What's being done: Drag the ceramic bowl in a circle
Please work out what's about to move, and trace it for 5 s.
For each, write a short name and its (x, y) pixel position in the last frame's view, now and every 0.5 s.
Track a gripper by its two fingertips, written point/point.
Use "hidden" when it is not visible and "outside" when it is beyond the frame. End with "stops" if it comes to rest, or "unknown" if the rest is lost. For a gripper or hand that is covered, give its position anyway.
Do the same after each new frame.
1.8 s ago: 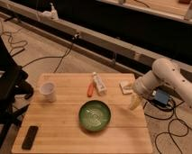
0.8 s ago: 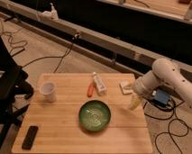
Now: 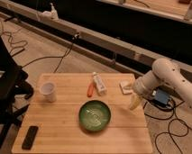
green ceramic bowl: (95, 116) (95, 116) (95, 116) (95, 116) (95, 116) (95, 116) (95, 116) (96, 116) (100, 120) (106, 125) (107, 120)
robot's right gripper: (129, 109)/(124, 90) (129, 107)/(125, 88) (120, 108)/(117, 89) (107, 112)/(104, 95) (104, 113)/(101, 95) (103, 114)/(99, 97) (100, 115)/(96, 99) (99, 112)/(97, 102) (99, 107)/(99, 106) (103, 110)/(103, 109) (105, 105)/(105, 104)

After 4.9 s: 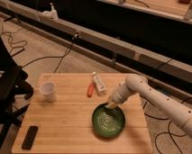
green ceramic bowl: (109, 120) (99, 118) (94, 125) (105, 127) (114, 119) (110, 124) (106, 130) (107, 129) (104, 123) (98, 125) (104, 124)
robot's right gripper: (106, 106)/(106, 105) (94, 103)/(94, 102) (86, 112)/(86, 111) (104, 114)/(104, 112) (110, 102)/(110, 101) (94, 105)/(94, 104) (93, 116)/(93, 115) (108, 113)/(108, 112) (100, 106)/(100, 105) (88, 115)/(88, 114) (99, 118)/(99, 117)

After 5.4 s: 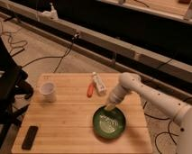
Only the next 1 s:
green ceramic bowl: (109, 123) (97, 122) (96, 132)
robot's right gripper: (105, 108)/(105, 107) (92, 108)/(92, 107) (91, 117)/(91, 116)

